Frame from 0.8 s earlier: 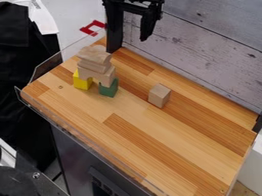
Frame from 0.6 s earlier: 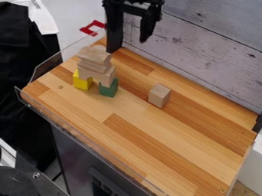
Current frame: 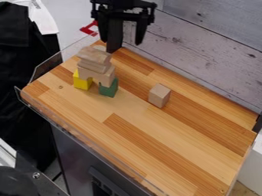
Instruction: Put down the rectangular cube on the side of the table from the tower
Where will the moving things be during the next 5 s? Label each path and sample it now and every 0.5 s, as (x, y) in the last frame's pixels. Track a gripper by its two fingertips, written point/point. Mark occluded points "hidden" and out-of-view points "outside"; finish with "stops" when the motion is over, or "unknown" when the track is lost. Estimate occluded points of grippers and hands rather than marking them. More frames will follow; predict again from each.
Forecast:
wooden block with curved sides: (95, 60) (95, 60) (95, 60) (95, 60) (95, 60) (109, 54) (123, 49) (138, 44) (158, 61) (180, 83) (190, 102)
black robot gripper: (104, 41)/(138, 44) (92, 40)/(122, 34) (88, 48)/(113, 36) (86, 53)/(110, 41) (84, 65)/(108, 54) (98, 59)/(122, 49) (112, 52)/(135, 45) (126, 46)/(149, 41) (147, 60)/(169, 62) (170, 79)/(190, 89) (180, 96)/(200, 109)

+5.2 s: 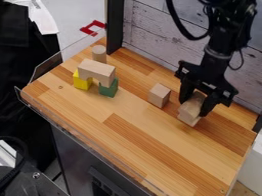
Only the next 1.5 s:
wooden block with curved sides: (192, 109) (189, 118) stops
black robot gripper: (183, 103)/(202, 116) (179, 110)/(200, 123) (180, 101)/(210, 118) (168, 63)/(201, 77)

